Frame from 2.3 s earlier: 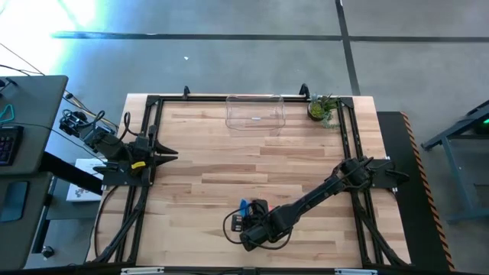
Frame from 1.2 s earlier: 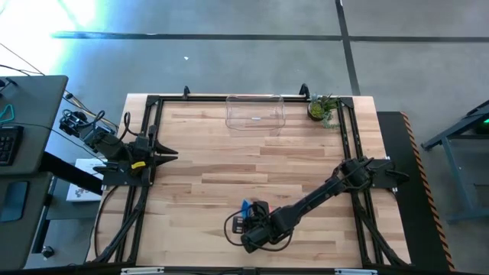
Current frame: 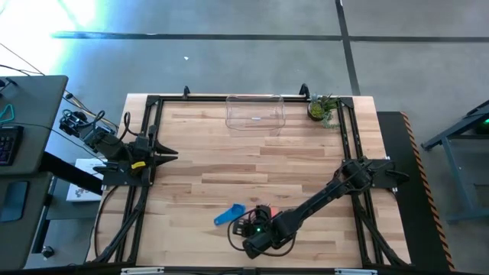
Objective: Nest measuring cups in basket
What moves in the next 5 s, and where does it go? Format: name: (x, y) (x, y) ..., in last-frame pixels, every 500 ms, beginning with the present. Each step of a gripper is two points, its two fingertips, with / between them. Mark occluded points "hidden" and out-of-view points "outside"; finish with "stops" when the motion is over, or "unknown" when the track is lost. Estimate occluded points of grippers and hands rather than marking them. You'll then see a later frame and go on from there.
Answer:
pink measuring cup: (260, 215) hidden hidden hidden hidden hidden hidden hidden (251, 196) (241, 185) (218, 173)
orange measuring cup: (267, 217) hidden hidden hidden hidden hidden hidden (261, 208) (261, 200) (250, 187) (228, 174)
robot's right gripper: (242, 229)/(248, 230) (246, 221)/(252, 224) (245, 226)/(251, 229) (245, 223)/(253, 227) (245, 221)/(255, 226) (245, 220)/(253, 224) (248, 221)/(252, 222) (247, 219)/(250, 221) (241, 210)/(244, 211) (231, 193)/(234, 194) (208, 183)/(211, 183)

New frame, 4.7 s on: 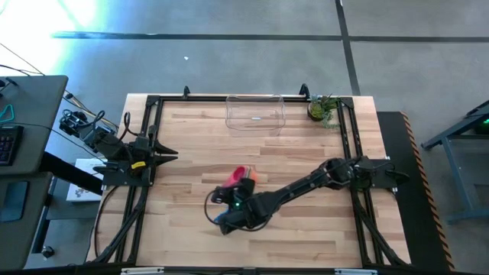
pink measuring cup: (235, 179) (209, 170) (192, 169) (187, 175) (193, 180) (191, 183) (190, 186) (194, 187) (197, 188) stops
orange measuring cup: (245, 181) (219, 170) (202, 165) (193, 172) (198, 177) (196, 181) (194, 184) (196, 186) (198, 187) stops
robot's right gripper: (224, 187)/(226, 188) (198, 181)/(200, 181) (185, 181)/(187, 180) (192, 193)/(193, 192) (202, 195)/(203, 194) (200, 199)/(200, 198) (197, 202)/(197, 201) (200, 202)/(201, 201) (203, 202)/(204, 202) stops

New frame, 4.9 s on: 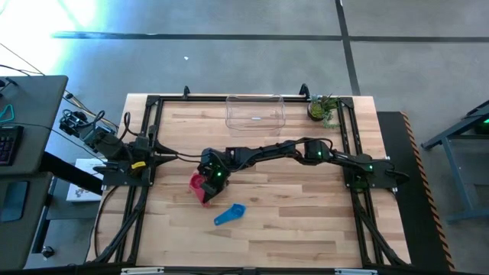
robot's left gripper: (179, 154)/(178, 157) (179, 154)/(178, 157) (179, 154)/(178, 157) (179, 154)/(178, 157) (179, 154)/(178, 157) (179, 154)/(178, 157) (178, 154)/(177, 157) (175, 165)/(173, 168) (187, 186)/(185, 190) (193, 199)/(192, 202) (193, 204)/(191, 207)
robot's right gripper: (204, 203)/(206, 202) (204, 203)/(208, 201) (207, 202)/(214, 198) (204, 195)/(213, 191) (201, 191)/(211, 187) (204, 179)/(215, 175) (212, 159)/(222, 156) (222, 142)/(232, 137) (232, 138)/(242, 134) stops

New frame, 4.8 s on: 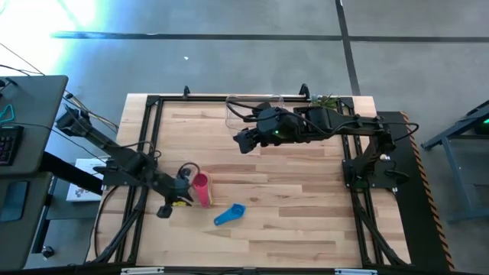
robot's left gripper: (193, 202)/(192, 205) (194, 204)/(193, 207) (201, 203)/(200, 206) (209, 199)/(209, 202) (215, 195)/(215, 198) (208, 188)/(207, 191) (193, 174)/(193, 177) (186, 173)/(186, 176) stops
robot's right gripper: (234, 138)/(245, 134) (234, 139)/(245, 134) (234, 139)/(245, 134) (235, 140)/(245, 135) (235, 140)/(245, 137) (241, 160)/(253, 157) (238, 189)/(250, 189) (236, 207)/(249, 209) (236, 213)/(249, 216) (237, 215)/(249, 219) (239, 212)/(251, 216)

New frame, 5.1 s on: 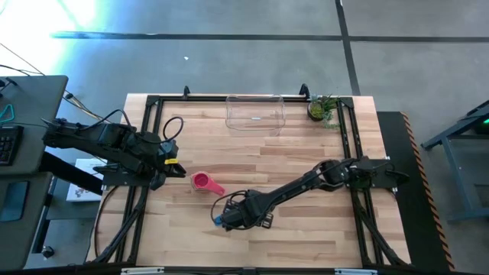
blue measuring cup: (231, 214) (231, 214) (232, 215) (232, 217) (232, 205) (231, 181) (221, 175) (203, 176) (201, 180) (199, 185) (199, 189)
robot's left gripper: (186, 173)/(185, 176) (186, 173)/(185, 176) (186, 173)/(185, 176) (186, 173)/(185, 176) (185, 177)/(184, 180) (191, 174)/(190, 176) (182, 148)/(180, 151) (175, 136)/(172, 138) (175, 136)/(172, 137) (178, 139)/(176, 141) (179, 139)/(176, 141)
robot's right gripper: (240, 213)/(251, 217) (244, 213)/(248, 215) (246, 213)/(246, 214) (247, 214)/(247, 214) (241, 196)/(241, 196) (234, 170)/(234, 169) (221, 165)/(221, 165) (203, 165)/(203, 165) (205, 169)/(205, 169) (203, 172)/(203, 172) (204, 179)/(204, 178)

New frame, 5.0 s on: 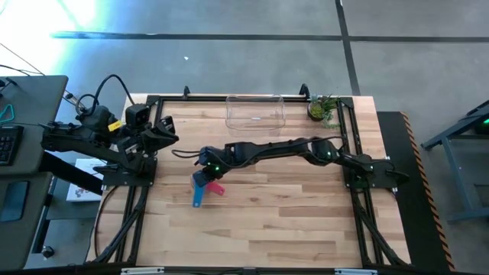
robot's left gripper: (179, 139)/(176, 141) (179, 139)/(176, 141) (179, 139)/(176, 141) (179, 139)/(176, 141) (179, 139)/(176, 141) (179, 139)/(177, 141) (181, 140)/(179, 142) (176, 151)/(173, 153) (171, 163)/(169, 165) (172, 175)/(172, 177) (179, 189)/(180, 191)
robot's right gripper: (204, 179)/(204, 178) (204, 179)/(205, 179) (203, 178)/(205, 177) (203, 181)/(205, 180) (205, 183)/(207, 182) (208, 181)/(210, 180) (209, 182)/(211, 181) (219, 177)/(221, 175) (231, 154)/(234, 154) (233, 142)/(236, 141) (236, 133)/(238, 132)

